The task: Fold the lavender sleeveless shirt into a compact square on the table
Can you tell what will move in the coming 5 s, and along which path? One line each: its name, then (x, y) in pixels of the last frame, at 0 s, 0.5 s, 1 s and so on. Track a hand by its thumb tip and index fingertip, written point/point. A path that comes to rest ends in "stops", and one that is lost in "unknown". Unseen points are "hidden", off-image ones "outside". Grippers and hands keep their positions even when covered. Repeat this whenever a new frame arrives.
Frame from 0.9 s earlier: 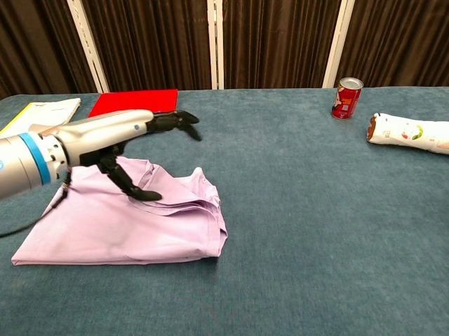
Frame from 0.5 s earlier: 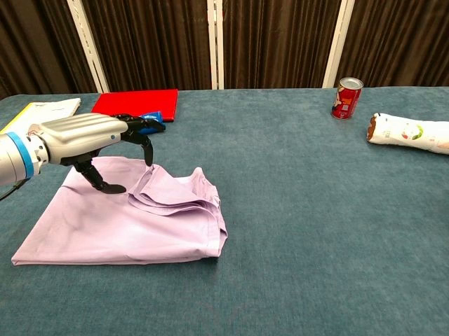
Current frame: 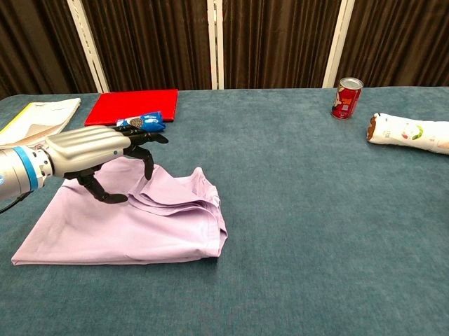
five-fingered robot hand: (126, 199)/(148, 178) (123, 199)/(145, 180) (132, 198)/(152, 187) (134, 193)/(143, 191) (163, 173)/(169, 171) (185, 166)/(190, 162) (188, 166)/(193, 161) (188, 163)/(207, 103) (167, 169)/(194, 108) (188, 180)/(213, 120) (196, 182)/(220, 120)

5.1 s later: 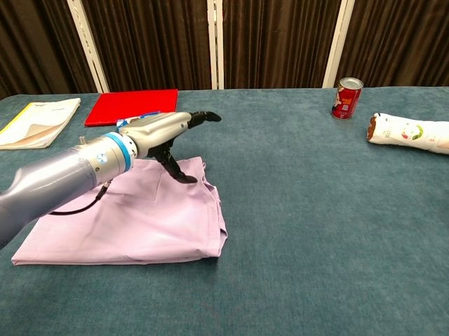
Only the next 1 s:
five-fingered robot hand: (196, 181)/(220, 119) (143, 127)/(163, 50) outside

